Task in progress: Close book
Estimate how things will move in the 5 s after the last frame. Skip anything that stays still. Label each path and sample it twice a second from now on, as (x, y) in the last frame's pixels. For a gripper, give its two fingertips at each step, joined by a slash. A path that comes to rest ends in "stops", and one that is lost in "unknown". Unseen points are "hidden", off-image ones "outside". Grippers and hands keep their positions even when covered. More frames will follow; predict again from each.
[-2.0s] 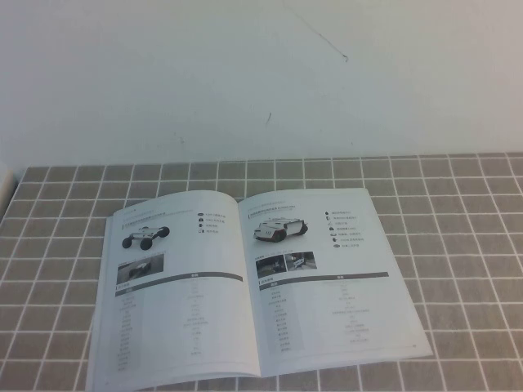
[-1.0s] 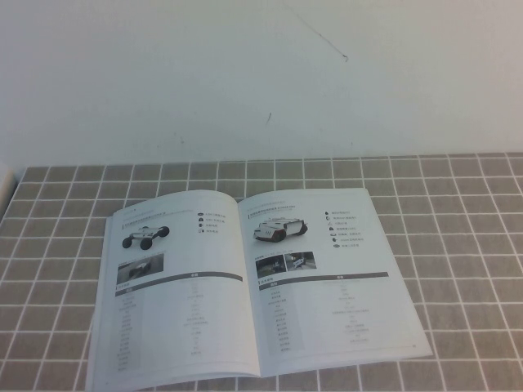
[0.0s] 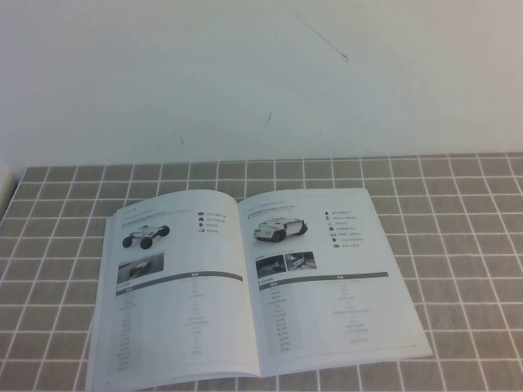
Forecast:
left gripper: outside outside outside outside outside (24, 380)/(25, 385) (62, 344)/(64, 351) (87, 293)/(89, 307) (113, 257)/(113, 272) (108, 254)/(109, 267) (110, 246)/(111, 259)
right gripper: outside outside outside outside outside outside (472, 235)/(474, 250) (389, 252)/(396, 265) (381, 265)/(388, 276) (382, 271)/(390, 282) (357, 283)/(366, 293)

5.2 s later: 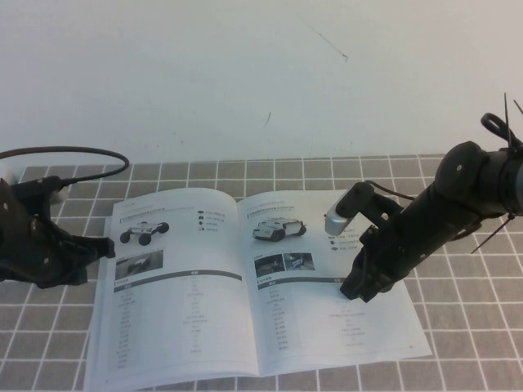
white robot catalog book: (252, 287) (251, 287) (273, 278) (295, 269) (317, 261) (326, 278) stops
left gripper: (112, 242)/(114, 255) (127, 234)/(126, 247) (173, 207)/(173, 221) (219, 180)/(220, 194) (266, 153)/(266, 167) (153, 116)/(151, 132) outside outside (12, 345)/(13, 356) (13, 324)/(14, 335) (16, 389)/(17, 390)
right gripper: (341, 289)/(350, 299) (340, 288)/(349, 298) (360, 281)/(370, 290) (379, 274)/(390, 283) (399, 266)/(411, 275) (475, 197)/(490, 212) outside outside outside outside outside

